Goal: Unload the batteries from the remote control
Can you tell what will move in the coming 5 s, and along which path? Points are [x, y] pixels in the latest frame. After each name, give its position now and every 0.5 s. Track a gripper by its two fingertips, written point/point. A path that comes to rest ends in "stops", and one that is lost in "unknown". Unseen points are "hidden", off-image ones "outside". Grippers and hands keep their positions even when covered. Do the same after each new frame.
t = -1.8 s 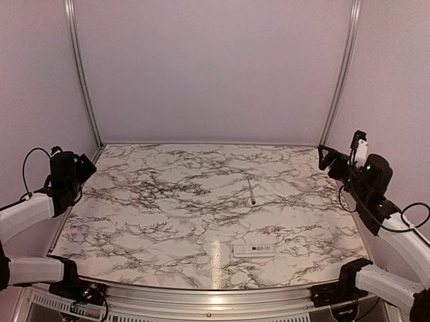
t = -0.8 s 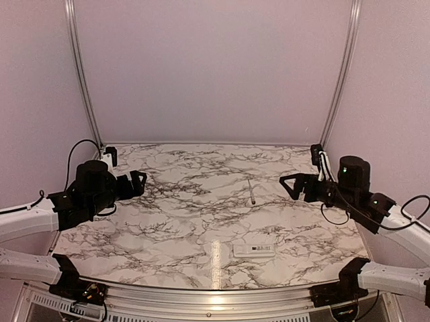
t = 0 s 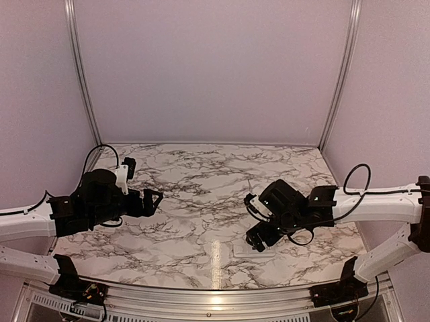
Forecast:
white remote control: [254, 250] [254, 250] [255, 251] [246, 251] [234, 250] [205, 245] [202, 244] stops
small white battery cover: [262, 248] hidden hidden hidden hidden hidden [209, 243] hidden [209, 243] stops
robot's left gripper: [139, 194]/[162, 196] [139, 194]/[163, 197] [139, 194]/[162, 197] [139, 194]/[162, 197] [131, 186]/[154, 187] [125, 183]/[148, 182] stops
robot's right gripper: [247, 241]/[268, 224] [245, 256]/[262, 237] [244, 258]/[256, 243] [245, 256]/[253, 245] [223, 257]/[229, 245] [196, 250]/[201, 238] [190, 251]/[196, 235] [196, 256]/[203, 230] [207, 260]/[214, 234] [205, 254]/[213, 231] [209, 253]/[215, 235]

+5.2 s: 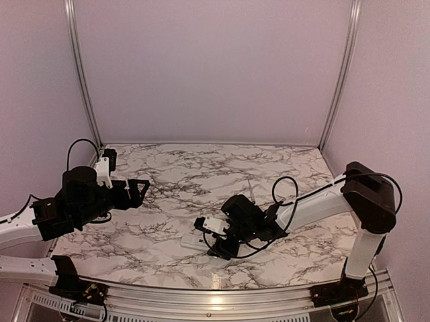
white remote control: [202, 244] [201, 240] [201, 236] [201, 221] [203, 213] [205, 214] [206, 215] [204, 219] stops
small white battery cover: [209, 243] [208, 240] [208, 236] [208, 222] [210, 215] [213, 216] [214, 217] [213, 220] stops
robot's left gripper: [125, 183]/[148, 183] [125, 184]/[149, 183] [129, 184]/[152, 183] [136, 190]/[160, 190] [161, 195]/[180, 198] [174, 201]/[186, 205] [186, 209]/[194, 212] [191, 213]/[196, 215] [195, 217]/[198, 219] [198, 219]/[200, 221] [199, 220]/[201, 221]
robot's right gripper: [208, 254]/[213, 238] [207, 252]/[211, 240] [207, 248]/[211, 236] [207, 230]/[214, 218] [212, 223]/[219, 210] [214, 228]/[220, 213] [215, 228]/[219, 212] [214, 231]/[216, 213] [214, 232]/[215, 214] [213, 229]/[215, 212] [214, 228]/[215, 211]

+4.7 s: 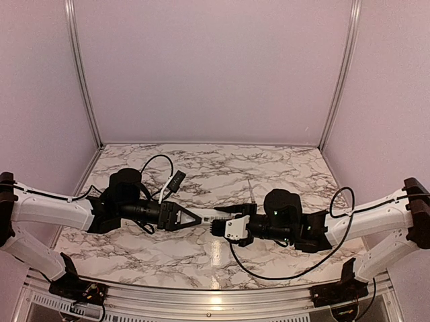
white remote control: [203, 217] [203, 218] [203, 217] [203, 217] [200, 214] [194, 205] [185, 195] [183, 193] [185, 194] [182, 192] [179, 190]
small white battery cover: [212, 219] [212, 220] [212, 219] [211, 219] [209, 216] [203, 206] [194, 194] [192, 192] [194, 192] [191, 191] [188, 189]
robot's left gripper: [198, 220]/[201, 221] [199, 220]/[201, 221] [200, 220]/[202, 221] [200, 220]/[201, 221] [197, 221]/[199, 222] [187, 206]/[189, 207] [179, 197]/[181, 199] [177, 196]/[180, 196] [179, 197]/[182, 197] [180, 197]/[182, 196] [174, 197]/[176, 196]
robot's right gripper: [214, 228]/[216, 211] [214, 228]/[215, 211] [214, 228]/[216, 211] [214, 228]/[216, 211] [211, 231]/[214, 209] [211, 218]/[226, 187] [223, 197]/[247, 173] [239, 184]/[263, 171] [212, 186]/[232, 177] [197, 194]/[215, 185] [196, 190]/[215, 184]

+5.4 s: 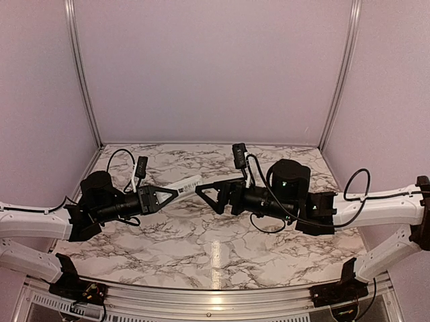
robot's right gripper: [196, 190]/[213, 186] [186, 192]/[203, 188] [183, 192]/[202, 188] [182, 190]/[202, 187] [181, 190]/[202, 186] [177, 191]/[199, 188] [174, 194]/[196, 191] [172, 195]/[194, 192] [175, 194]/[194, 192] [177, 193]/[194, 192] [179, 192]/[194, 192]

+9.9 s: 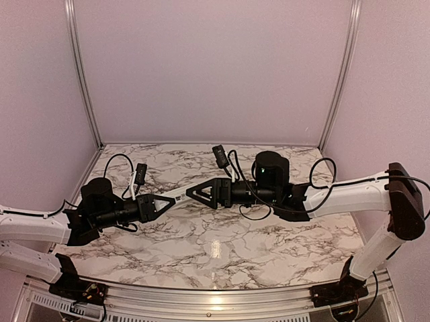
white remote control: [177, 197] [175, 198] [175, 198] [174, 196] [174, 192] [174, 191] [170, 190] [175, 196] [187, 208] [200, 216] [207, 220]
small white battery cover: [186, 195] [184, 198] [183, 200] [185, 202] [198, 215] [235, 239] [241, 243] stops
robot's left gripper: [172, 202]/[175, 202] [170, 203]/[172, 202] [170, 202]/[173, 202] [169, 201]/[172, 201] [170, 196]/[173, 196] [169, 195]/[172, 195] [166, 194]/[169, 194] [168, 197]/[172, 197] [185, 211]/[189, 211] [199, 220]/[203, 220] [205, 222]/[208, 221]
robot's right gripper: [186, 194]/[195, 192] [184, 198]/[190, 195] [182, 203]/[187, 199] [181, 205]/[187, 201] [180, 212]/[188, 209] [180, 213]/[190, 209] [194, 207]/[212, 201] [208, 226]/[232, 216] [228, 220]/[254, 211] [239, 216]/[266, 209] [242, 216]/[268, 210]

